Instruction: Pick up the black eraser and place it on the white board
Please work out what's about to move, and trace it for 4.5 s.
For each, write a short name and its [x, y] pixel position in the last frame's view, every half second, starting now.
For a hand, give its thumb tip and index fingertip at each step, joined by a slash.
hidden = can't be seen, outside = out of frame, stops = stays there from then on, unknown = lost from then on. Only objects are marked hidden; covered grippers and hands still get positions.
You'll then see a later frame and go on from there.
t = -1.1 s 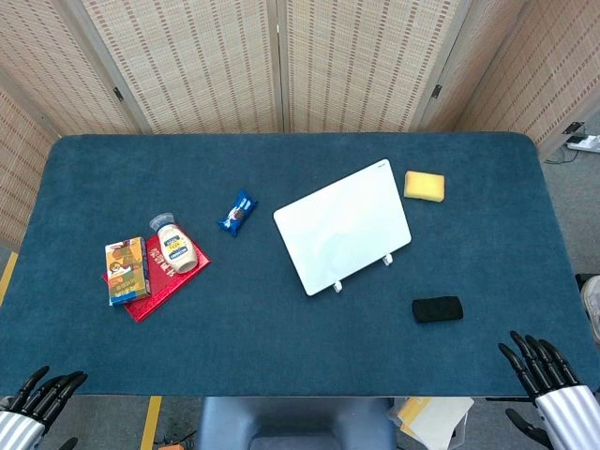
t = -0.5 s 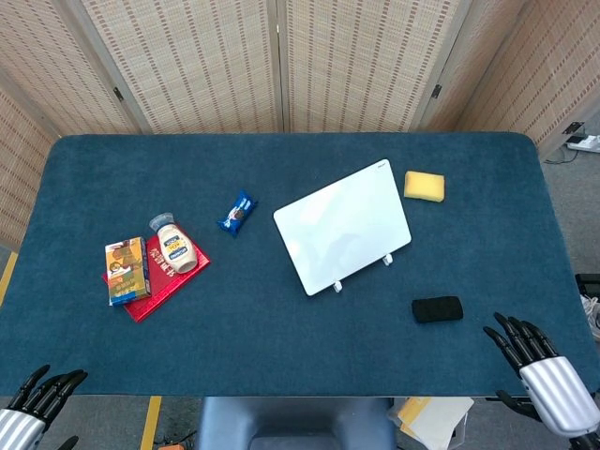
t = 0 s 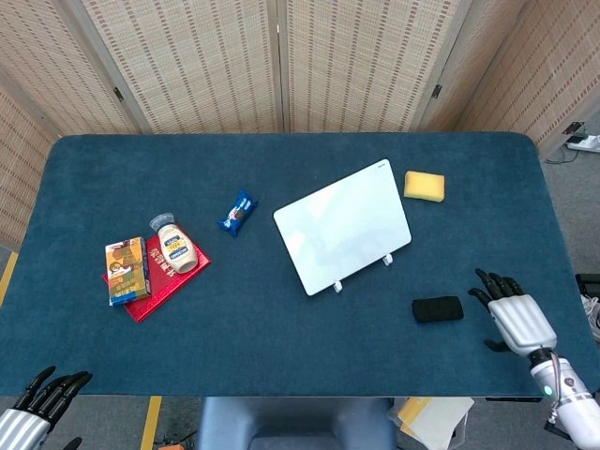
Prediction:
black eraser: [438, 309] [438, 309] [438, 310] [436, 306] [422, 277] [373, 239] [354, 223] stops
left robot hand: [80, 438]/[91, 375] [84, 431]/[97, 368] [80, 427]/[91, 364] [74, 423]/[82, 360] [75, 424]/[83, 361] [74, 416]/[80, 352] [72, 413]/[78, 349] [70, 413]/[76, 349] [77, 419]/[86, 356] [82, 432]/[93, 371]
right robot hand: [486, 342]/[469, 292] [461, 332]/[447, 289] [449, 330]/[437, 290] [441, 319]/[434, 284] [426, 291]/[424, 257] [376, 254]/[378, 220] [357, 238]/[360, 203] [359, 235]/[359, 190] [397, 264]/[396, 202] [488, 367]/[488, 301]

